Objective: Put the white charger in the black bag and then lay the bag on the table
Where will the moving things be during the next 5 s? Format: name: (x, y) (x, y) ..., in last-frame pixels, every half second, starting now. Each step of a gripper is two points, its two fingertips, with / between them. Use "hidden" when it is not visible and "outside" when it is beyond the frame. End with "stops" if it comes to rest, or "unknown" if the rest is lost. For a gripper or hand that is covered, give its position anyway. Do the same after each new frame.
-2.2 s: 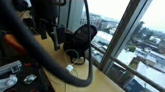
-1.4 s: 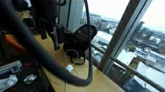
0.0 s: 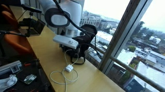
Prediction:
white charger brick: (69, 68) (69, 68) (69, 68) (69, 68) (69, 68) (69, 68) (69, 68) (69, 67) (69, 65) (73, 60) (80, 44)
gripper: (74, 56)/(64, 52) (74, 61)/(64, 57) (74, 64)/(65, 61) (77, 68)/(68, 66) (75, 71)/(67, 67) (76, 69)/(67, 66) (72, 69)/(63, 66) (71, 71)/(63, 67) (69, 70)/(64, 67) (75, 63)/(69, 61) (84, 47)/(77, 45)

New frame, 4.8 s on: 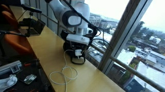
white charger brick: (78, 53) (83, 32) (76, 15) (68, 20) hidden hidden hidden hidden hidden hidden hidden
white charger cable: (66, 71) (67, 69) (66, 66) (66, 67) (66, 69) stops
gripper: (81, 54)/(75, 52) (88, 32)/(79, 32) (79, 13)/(72, 14) (72, 22)/(66, 22) (85, 28)/(79, 28) (92, 30)/(86, 30) (94, 45)/(86, 44) (87, 59)/(77, 56) (76, 70)/(66, 66) (69, 74)/(60, 70) (68, 75)/(58, 71)

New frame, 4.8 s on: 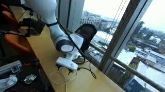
white charger cable: (66, 69) (66, 69) (65, 70) (67, 69) (69, 69) (71, 64) (73, 51) (76, 38) (78, 26) (78, 17) (76, 16)
gripper: (68, 74)/(59, 70) (67, 77)/(57, 73) (65, 79)/(59, 77) (63, 78)/(62, 78) (68, 75)/(67, 75) (76, 57)/(75, 57) (79, 40)/(78, 40) (84, 19)/(83, 20) (88, 3)/(87, 4) (87, 0)/(86, 1) outside

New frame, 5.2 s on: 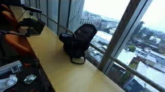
white charger cable: (75, 15) (78, 23) (79, 35) (79, 37) stops
gripper: outside (85, 13)/(84, 13) (89, 16)/(85, 18) (86, 17)/(78, 18) (82, 25)/(73, 26) (75, 31)/(66, 31) (64, 33)/(55, 33) (52, 38)/(41, 40) (52, 32)/(42, 35) (58, 29)/(49, 33) (63, 30)/(55, 34)

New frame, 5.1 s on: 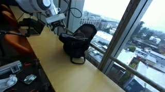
white charger cable: (79, 37) (79, 37) (79, 37) (80, 37) (80, 37) (81, 37) (81, 38) (78, 40) stops
black backpack: (78, 42) (78, 42) (78, 42) (78, 42) (78, 42) (78, 42) (76, 44) (75, 45) stops
gripper: (64, 31)/(56, 34) (67, 33)/(59, 36) (67, 35)/(59, 38) (65, 37)/(62, 38) (64, 38)/(63, 38) (66, 31)/(66, 32) (70, 20)/(69, 20) (73, 10)/(73, 10) (74, 11)/(73, 11) (71, 24)/(65, 27) (66, 30)/(57, 32)

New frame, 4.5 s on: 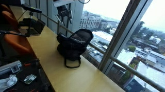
white charger cable: (78, 40) (78, 40) (78, 40) (78, 40) (78, 40) (78, 40) (78, 39) (78, 39) (80, 39) (81, 39) (81, 38)
black backpack: (75, 45) (75, 45) (75, 45) (75, 45) (75, 45) (74, 45) (74, 45) (74, 45) (74, 45) (74, 44) (72, 42)
gripper: (71, 24)/(65, 26) (67, 30)/(58, 32) (62, 33)/(53, 34) (62, 35)/(52, 36) (63, 35)/(53, 36) (63, 36)/(54, 37) (60, 38)/(57, 39) (60, 38)/(59, 38) (64, 32)/(63, 32) (67, 25)/(67, 25) (70, 15)/(70, 15)

